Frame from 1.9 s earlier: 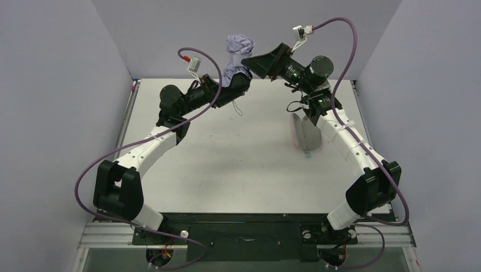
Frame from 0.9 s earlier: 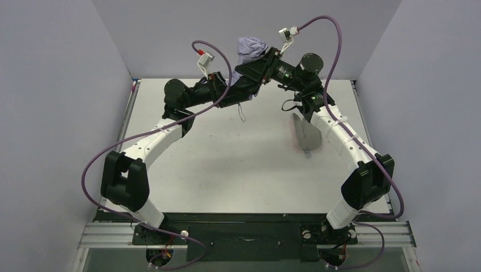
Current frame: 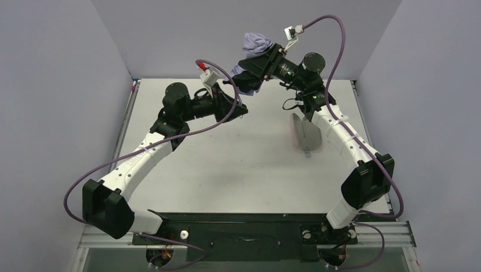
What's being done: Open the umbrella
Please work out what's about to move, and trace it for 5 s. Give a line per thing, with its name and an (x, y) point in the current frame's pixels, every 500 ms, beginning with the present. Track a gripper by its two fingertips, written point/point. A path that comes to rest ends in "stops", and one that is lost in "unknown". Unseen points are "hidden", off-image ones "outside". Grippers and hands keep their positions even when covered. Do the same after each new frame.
lavender and black folding umbrella: (250, 65) (253, 62) (258, 64) (258, 75) (259, 77) (259, 81) (262, 79) (265, 75) (266, 74) (268, 73) (266, 79)
robot's left gripper: (246, 107)/(248, 109) (243, 115)/(244, 116) (233, 113)/(240, 120) (243, 96)/(253, 105) (249, 103)/(256, 108) (247, 125)/(253, 129) (243, 136)/(247, 140) (239, 146)/(243, 149) (238, 149)/(242, 152) (239, 148)/(242, 151) (239, 116)/(252, 132)
robot's right gripper: (240, 62)/(242, 63) (245, 52)/(248, 52) (251, 53)/(256, 53) (250, 65)/(256, 65) (250, 67)/(256, 67) (254, 66)/(260, 66) (259, 59)/(265, 59) (266, 46)/(273, 46) (268, 43)/(274, 44) (270, 42)/(276, 43) (264, 50)/(269, 51)

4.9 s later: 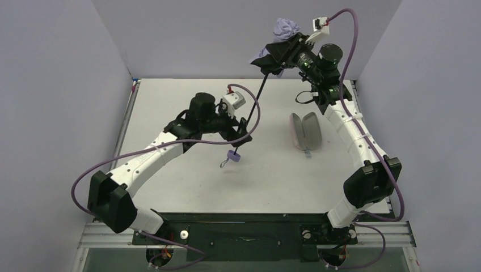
lavender and black folding umbrella: (267, 77) (257, 94) (248, 100) (246, 96) (244, 95) (241, 98) (233, 101) (232, 101) (229, 104) (230, 108) (232, 110)
robot's left gripper: (239, 124)/(252, 138) (231, 80)/(246, 94) (243, 87)/(257, 96) (248, 93)/(249, 93) (246, 92)/(247, 92) (244, 92)/(251, 99) (231, 83)/(237, 96) (241, 85)/(242, 88) (234, 85)/(238, 86) (237, 91)/(242, 92) (236, 92)/(241, 94)
robot's right gripper: (267, 46)/(272, 47) (255, 60)/(258, 59) (241, 71)/(244, 69) (241, 69)/(248, 66) (249, 64)/(257, 60) (248, 65)/(249, 65) (240, 68)/(240, 67) (235, 71)/(235, 70) (241, 72)/(251, 67) (233, 79)/(245, 73) (234, 80)/(238, 79)

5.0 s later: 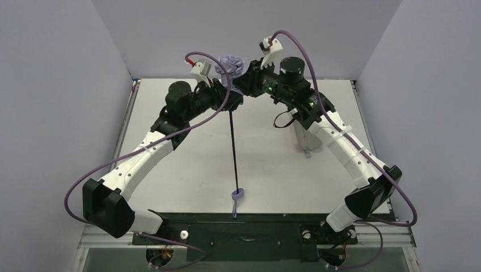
lavender and black folding umbrella: (232, 110) (232, 111) (232, 109) (226, 103) (227, 96) (228, 89) (236, 72) (235, 71) (235, 80) (231, 99) (231, 102)
robot's left gripper: (236, 92)/(241, 94) (237, 94)/(241, 95) (240, 94)/(244, 96) (230, 82)/(233, 82) (232, 73)/(234, 73) (231, 69)/(233, 68) (201, 67)/(211, 65) (199, 68)/(213, 90) (233, 92)/(234, 106) (233, 95)/(232, 103) (232, 101)/(232, 103)
robot's right gripper: (234, 80)/(238, 79) (238, 80)/(239, 79) (253, 76)/(254, 76) (261, 74)/(273, 71) (233, 109)/(242, 101) (229, 111)/(230, 110) (233, 91)/(234, 91) (234, 90)/(234, 91) (234, 98)/(235, 98) (233, 115)/(234, 115) (232, 117)/(233, 117)

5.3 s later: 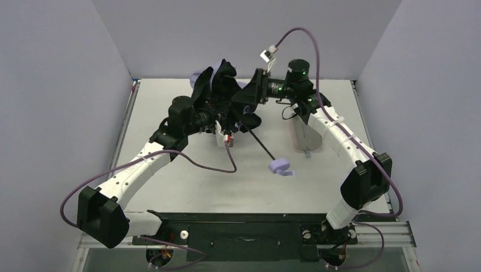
lavender and black folding umbrella: (234, 109) (242, 107) (239, 105) (244, 107) (248, 111) (252, 114) (252, 114) (252, 114) (255, 113) (259, 112) (259, 107)
robot's left gripper: (231, 103)/(231, 105) (231, 91)/(232, 94) (235, 90)/(236, 92) (240, 95)/(241, 97) (242, 98)/(244, 101) (242, 90)/(248, 101) (240, 88)/(248, 97) (249, 95)/(250, 97) (252, 99)/(253, 101) (248, 95)/(253, 101) (192, 80)/(211, 88)
robot's right gripper: (233, 98)/(237, 98) (270, 58)/(278, 57) (241, 77)/(251, 66) (233, 92)/(241, 81) (233, 89)/(234, 87) (237, 83)/(239, 82) (242, 79)/(244, 78) (241, 82)/(242, 81) (235, 85)/(242, 80) (236, 86)/(238, 85) (253, 69)/(255, 68)

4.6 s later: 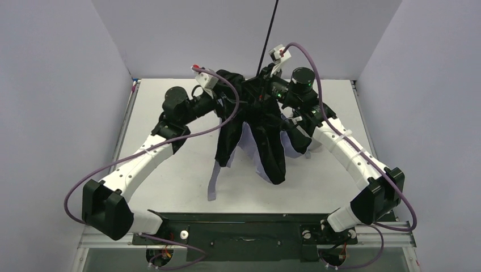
lavender and black folding umbrella: (259, 111) (259, 106) (263, 101) (263, 93) (246, 111) (242, 112) (247, 111) (247, 112) stops
robot's left gripper: (235, 89)/(247, 102) (182, 80)/(202, 85) (165, 81)/(186, 80) (172, 83)/(191, 86) (180, 84)/(199, 92) (192, 90)/(210, 105) (217, 89)/(230, 107) (239, 94)/(242, 98) (242, 95)/(244, 97) (242, 101)/(244, 103) (241, 100)/(243, 103)
robot's right gripper: (242, 83)/(244, 82) (242, 74)/(244, 73) (248, 63)/(250, 62) (258, 54)/(260, 53) (249, 67)/(251, 66) (229, 79)/(231, 78) (227, 82)/(229, 81) (226, 85)/(228, 83) (227, 84)/(229, 82) (229, 89)/(231, 87) (229, 87)/(230, 86)

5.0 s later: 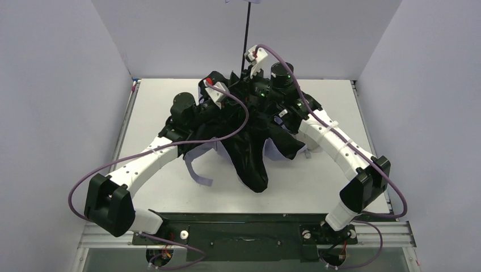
lavender and black folding umbrella: (247, 116) (240, 110) (239, 110) (237, 113) (234, 117) (234, 122) (235, 125) (235, 123) (233, 119) stops
robot's left gripper: (240, 99)/(243, 103) (231, 111)/(235, 115) (212, 114)/(220, 125) (234, 91)/(241, 102) (241, 86)/(246, 92) (240, 87)/(243, 91) (236, 92)/(240, 97) (237, 90)/(241, 96) (237, 90)/(241, 96) (235, 97)/(239, 102) (236, 93)/(240, 100)
robot's right gripper: (229, 87)/(231, 85) (238, 68)/(240, 67) (241, 64)/(243, 62) (231, 76)/(233, 74) (228, 77)/(230, 75) (228, 80)/(230, 78) (226, 83)/(228, 82) (228, 81)/(230, 79) (229, 78)/(231, 77) (228, 83)/(230, 82) (231, 80)/(233, 78)

